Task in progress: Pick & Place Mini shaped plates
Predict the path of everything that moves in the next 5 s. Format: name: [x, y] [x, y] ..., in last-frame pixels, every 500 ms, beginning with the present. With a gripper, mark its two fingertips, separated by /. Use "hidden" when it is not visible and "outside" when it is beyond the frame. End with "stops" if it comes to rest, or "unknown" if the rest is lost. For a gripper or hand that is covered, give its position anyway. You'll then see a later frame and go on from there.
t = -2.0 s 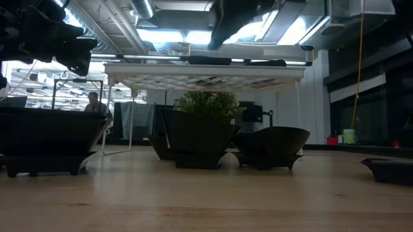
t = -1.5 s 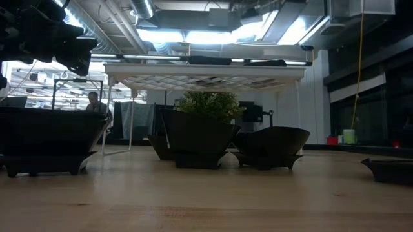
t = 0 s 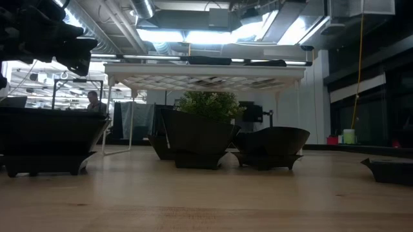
black square footed plate: [395, 172] [395, 172] [395, 172] [395, 172] [394, 172] [392, 170] [350, 100] [288, 27] [195, 5] [171, 16] [160, 39]
robot's right gripper: outside outside outside outside/[412, 158] outside outside outside outside outside outside [162, 26]/[162, 26]

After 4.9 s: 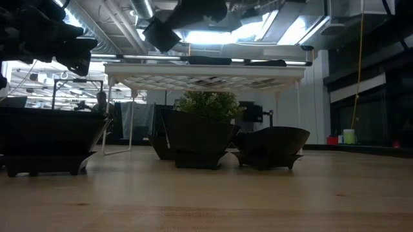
black square footed plate: [161, 35] [155, 56] [154, 65] [153, 68] [152, 72] stops
robot's right gripper: [163, 22]/[163, 22] [155, 43]/[155, 43] [149, 49]/[149, 48] [152, 54]/[152, 51] [157, 21]/[155, 21] outside outside/[228, 1] [320, 15]/[289, 21] [316, 34]/[295, 46] [291, 64]/[273, 67] [298, 111]/[279, 99]

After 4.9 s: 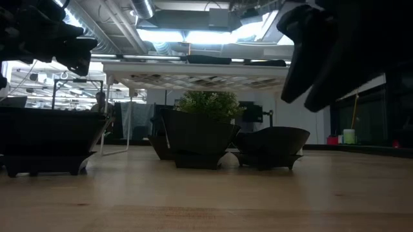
black round bowl: [271, 142] [271, 142] [271, 142] [276, 141] [275, 121] [268, 53] [266, 10] [268, 12] [265, 19] [263, 29] [264, 45]
black hexagonal footed plate: [267, 160] [267, 160] [267, 160] [278, 160] stops
robot's right gripper: [297, 102]/[278, 93] [299, 127]/[283, 113] [287, 134]/[278, 124] [280, 131]/[279, 130] [274, 109]/[274, 108] [280, 17]/[279, 17] outside outside [266, 7]/[266, 7] [274, 16]/[273, 16] [289, 38]/[289, 37]

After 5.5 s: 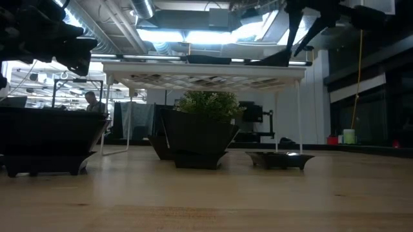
black hexagonal footed plate: [279, 160] [279, 160] [279, 160] [279, 160] [279, 160] [280, 160] [280, 160] [280, 160] [275, 154] [250, 125] [213, 79]
robot's right gripper: [291, 51]/[285, 48] [286, 46]/[269, 36] [279, 32]/[268, 21] [280, 43]/[272, 44] [281, 81]/[270, 74] [286, 150]/[275, 132] [283, 159]/[275, 142] [276, 160]/[274, 155] [273, 158]/[273, 157] [259, 119]/[259, 119] [244, 69]/[244, 69]

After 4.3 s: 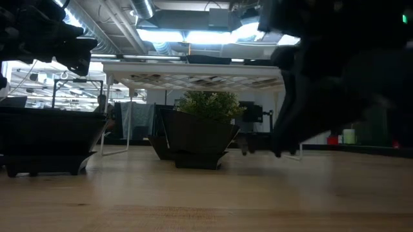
black hexagonal footed plate: [265, 143] [228, 97] [190, 52] [152, 6] [147, 9] [147, 21] [149, 36] [150, 50] [150, 60] [150, 68] [150, 69]
robot's right gripper: [262, 137]/[262, 137] [256, 93]/[256, 93] [216, 41]/[215, 41] outside [143, 0]/[143, 0] [159, 20]/[159, 19] [153, 35]/[153, 35] [156, 44]/[155, 43] [153, 49]/[150, 46] [152, 39]/[149, 37] outside/[176, 0]

